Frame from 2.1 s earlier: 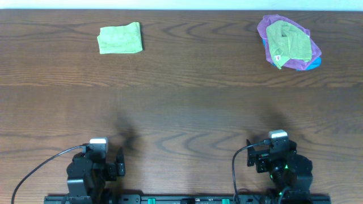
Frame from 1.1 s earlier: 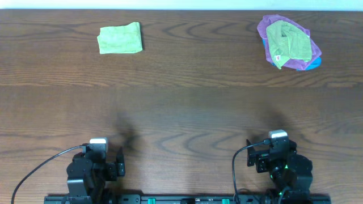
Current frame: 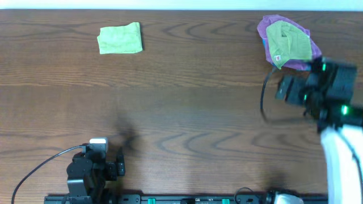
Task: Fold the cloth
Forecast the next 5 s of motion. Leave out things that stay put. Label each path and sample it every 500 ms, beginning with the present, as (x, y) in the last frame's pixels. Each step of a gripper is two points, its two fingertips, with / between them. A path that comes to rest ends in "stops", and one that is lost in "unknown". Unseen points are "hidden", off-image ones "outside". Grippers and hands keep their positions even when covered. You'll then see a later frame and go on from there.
green cloth with white tag: (288, 43) (288, 43) (288, 43) (288, 43) (286, 43) (284, 54) (214, 78) (184, 111) (203, 129) (197, 119) (185, 101)
robot's right gripper: (279, 84)/(310, 92) (288, 41)/(315, 50) (287, 33)/(310, 40) (281, 38)/(299, 43) (284, 37)/(284, 37) (286, 33)/(286, 33) (218, 61)/(218, 61) (181, 91)/(181, 91) (210, 123)/(210, 123) (183, 85)/(183, 85) (201, 78)/(201, 78)

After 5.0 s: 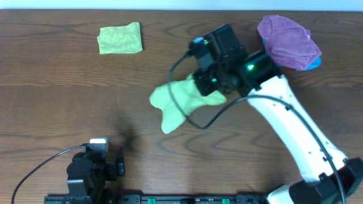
green cloth with white tag: (185, 101) (203, 111) (206, 113) (206, 113) (206, 113) (206, 113) (208, 114) (208, 114) (208, 114) (208, 115) (204, 116)
robot's right gripper: (201, 78)/(201, 78) (244, 82)/(273, 82) (220, 107)/(239, 100) (186, 137)/(199, 116) (179, 156)/(188, 136) (174, 154)/(182, 138) (177, 145)/(182, 138) (175, 146)/(182, 133) (176, 148)/(184, 134) (181, 142)/(182, 141) (180, 136)/(180, 136)

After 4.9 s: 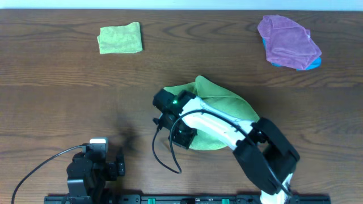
green cloth with white tag: (208, 115) (189, 121) (189, 121) (189, 121) (189, 121) (189, 120) (192, 117) stops
robot's left gripper: (92, 148)/(121, 149) (92, 148)/(121, 149) (92, 148)/(121, 149) (92, 148)/(121, 149) (92, 148)/(121, 149) (92, 148)/(121, 149) (92, 148)/(121, 149) (96, 144)/(124, 145) (101, 131)/(129, 130) (135, 107)/(153, 101) (172, 111)/(187, 96)
robot's right gripper: (184, 143)/(184, 143) (163, 131)/(173, 112) (169, 147)/(177, 129) (163, 158)/(169, 140) (161, 157)/(166, 141) (165, 153)/(165, 153) (179, 115)/(185, 109) (188, 112)/(197, 105) (185, 98)/(195, 90) (219, 88)/(230, 83) (221, 93)/(232, 88)

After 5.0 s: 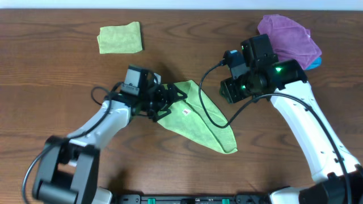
green cloth with white tag: (194, 116) (194, 116) (194, 116) (195, 116) (196, 116) (195, 113) (194, 113) (191, 117) (189, 119) stops
robot's left gripper: (172, 111)/(187, 96) (182, 111)/(194, 94) (184, 110)/(195, 97) (184, 106)/(191, 99) (190, 106)/(191, 105) (197, 91)/(197, 91) (182, 114)/(182, 113) (165, 138)/(165, 138) (162, 142)/(163, 142) stops
robot's right gripper: (221, 93)/(232, 88) (221, 93)/(232, 88) (220, 93)/(231, 89) (220, 94)/(231, 90) (220, 95)/(230, 91) (223, 93)/(230, 91) (231, 106)/(240, 104) (232, 133)/(243, 134) (229, 147)/(241, 150) (223, 146)/(234, 152) (219, 145)/(229, 153)

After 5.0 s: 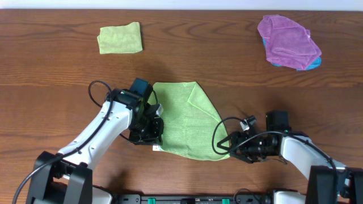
green cloth with white tag: (187, 121) (186, 122) (185, 113) (186, 80) (188, 41) (191, 56) (192, 72) (194, 92) (197, 99) (197, 91) (196, 84)
robot's left gripper: (161, 144)/(162, 144) (161, 144)/(162, 144) (161, 138)/(162, 138) (170, 76)/(170, 76) (160, 24)/(160, 24) (158, 54)/(159, 54) (155, 86)/(156, 85) (165, 124)/(166, 124) (166, 123)/(166, 123) (163, 88)/(164, 88) (161, 72)/(162, 72)
robot's right gripper: (219, 145)/(229, 153) (215, 151)/(223, 156) (217, 136)/(217, 136) (222, 71)/(222, 71) (223, 16)/(223, 16) (226, 50)/(226, 50) (229, 78)/(229, 78) (230, 118)/(230, 118) (233, 113)/(233, 113) (229, 85)/(229, 85) (230, 72)/(230, 72)

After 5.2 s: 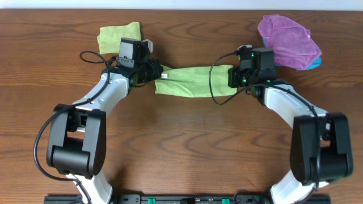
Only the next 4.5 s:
robot's left gripper: (162, 69)/(162, 69) (160, 73)/(161, 73) (153, 73)/(167, 69) (151, 60)/(165, 58) (171, 70)/(176, 69) (166, 84)/(170, 84) (167, 83)/(168, 83) (170, 77)/(171, 77) (172, 80)/(172, 80) (172, 66)/(172, 66)
robot's right gripper: (229, 70)/(229, 70) (229, 73)/(229, 73) (224, 74)/(235, 74) (226, 75)/(239, 76) (223, 78)/(238, 82) (220, 88)/(237, 97) (219, 94)/(233, 106) stops

